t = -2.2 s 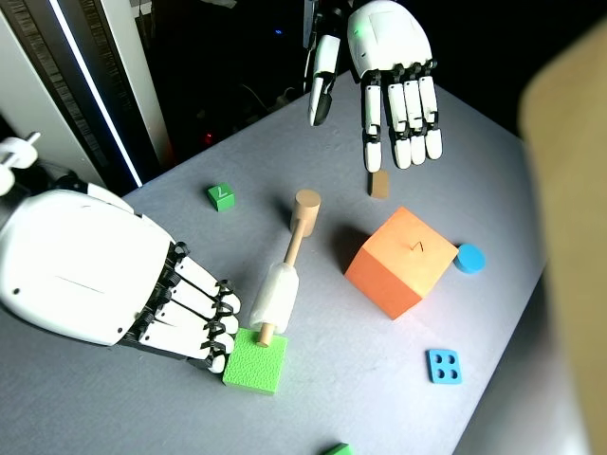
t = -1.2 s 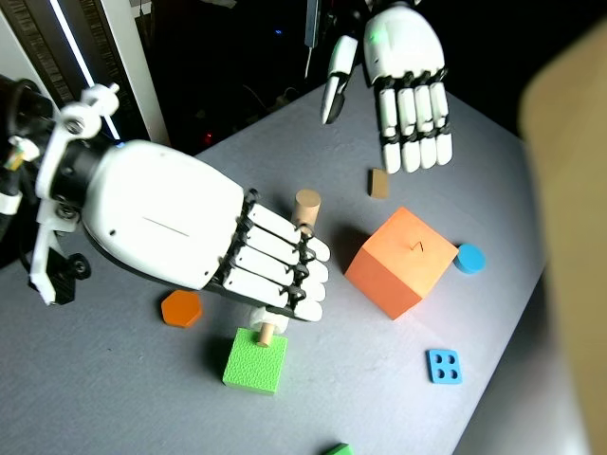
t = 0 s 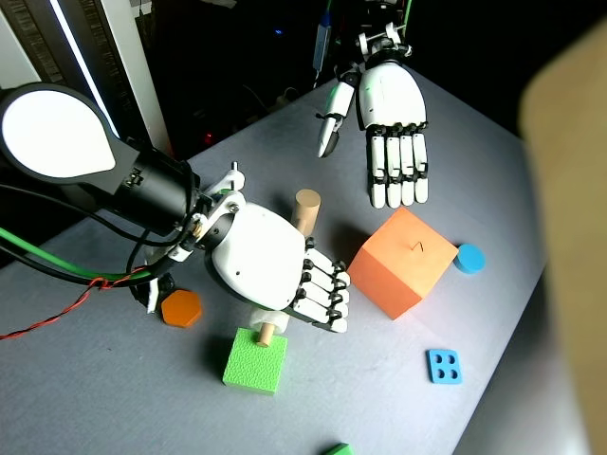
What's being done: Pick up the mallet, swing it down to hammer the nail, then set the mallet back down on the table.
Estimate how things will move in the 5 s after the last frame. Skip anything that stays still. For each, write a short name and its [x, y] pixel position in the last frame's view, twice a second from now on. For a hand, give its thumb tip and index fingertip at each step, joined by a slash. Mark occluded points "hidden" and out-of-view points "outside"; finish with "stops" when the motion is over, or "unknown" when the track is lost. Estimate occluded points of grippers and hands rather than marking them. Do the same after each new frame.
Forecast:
wooden mallet with white grip: [286, 268] [286, 268] [288, 269] [289, 270] [285, 268] [274, 259] [264, 250] [285, 252] [313, 256] [341, 261] [347, 263]
left robot hand: [278, 254]/[347, 280] [280, 264]/[346, 283] [279, 264]/[333, 279] [278, 265]/[319, 275] [276, 262]/[306, 269] [271, 255]/[294, 260] [266, 248]/[281, 252] [289, 249]/[308, 255] [319, 253]/[343, 261] [349, 257]/[379, 267] [352, 258]/[379, 268]
right robot hand: [322, 155]/[378, 206] [328, 165]/[387, 215] [329, 171]/[388, 221] [330, 177]/[390, 226] stops

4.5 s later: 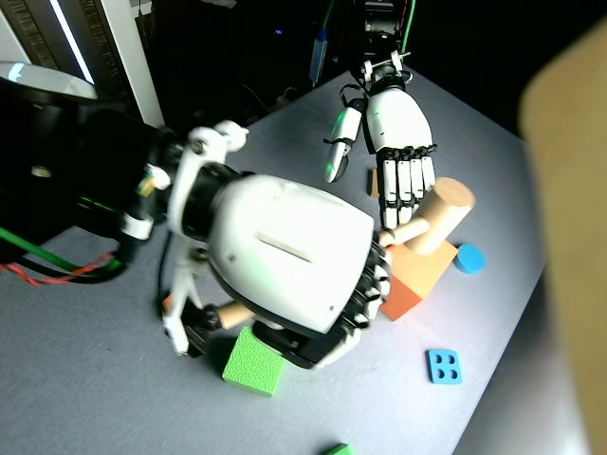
wooden mallet with white grip: [341, 261] [347, 263] [353, 265] [335, 264] [280, 259] [226, 254] [248, 245] [269, 235] [285, 234] [290, 246] [295, 257]
left robot hand: [349, 257]/[379, 267] [352, 258]/[379, 268] [354, 260]/[379, 268] [336, 260]/[361, 270] [285, 257]/[316, 275] [235, 255]/[270, 280] [252, 244]/[293, 269] [269, 233]/[315, 259] [281, 225]/[331, 252] [282, 219]/[337, 249] [284, 214]/[343, 246]
right robot hand: [330, 181]/[390, 227] [330, 181]/[390, 228] [331, 181]/[390, 229] [331, 181]/[390, 230] [332, 181]/[390, 230] [332, 181]/[391, 231] [339, 170]/[400, 222] [345, 158]/[410, 213] [346, 149]/[413, 206] [340, 143]/[406, 201] [333, 138]/[400, 197]

